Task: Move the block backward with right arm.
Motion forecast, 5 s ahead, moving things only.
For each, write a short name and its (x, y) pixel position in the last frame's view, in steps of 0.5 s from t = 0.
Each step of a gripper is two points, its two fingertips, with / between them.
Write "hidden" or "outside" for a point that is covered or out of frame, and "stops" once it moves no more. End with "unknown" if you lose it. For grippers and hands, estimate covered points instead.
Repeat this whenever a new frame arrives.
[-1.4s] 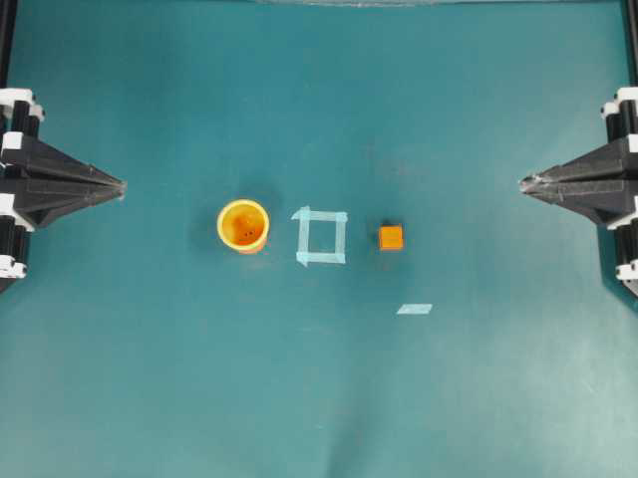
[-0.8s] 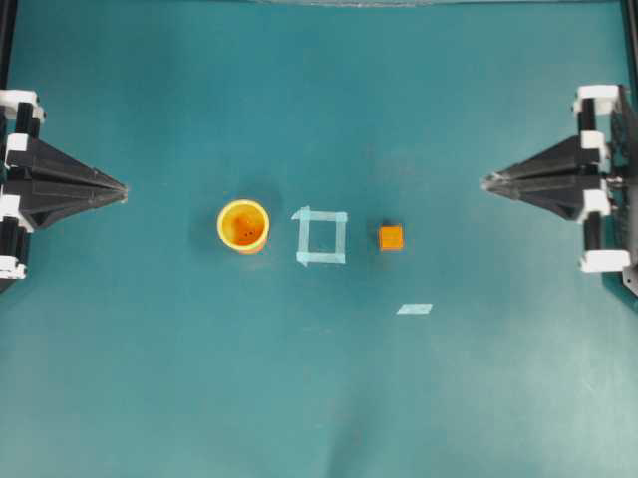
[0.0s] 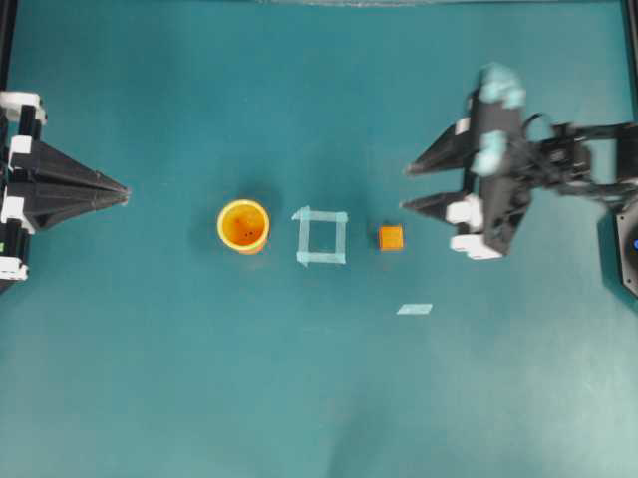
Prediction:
orange block: (391, 237) hidden (391, 237) (386, 236) (381, 234) (388, 223) (390, 198) hidden hidden hidden hidden
right gripper: (405, 171)/(401, 205) (394, 196)/(391, 261) (387, 221)/(383, 250) (382, 221)/(378, 248) (378, 221)/(373, 245) (384, 212)/(379, 237) (387, 188)/(381, 213) (390, 91)/(380, 115) (392, 24)/(380, 46) outside outside

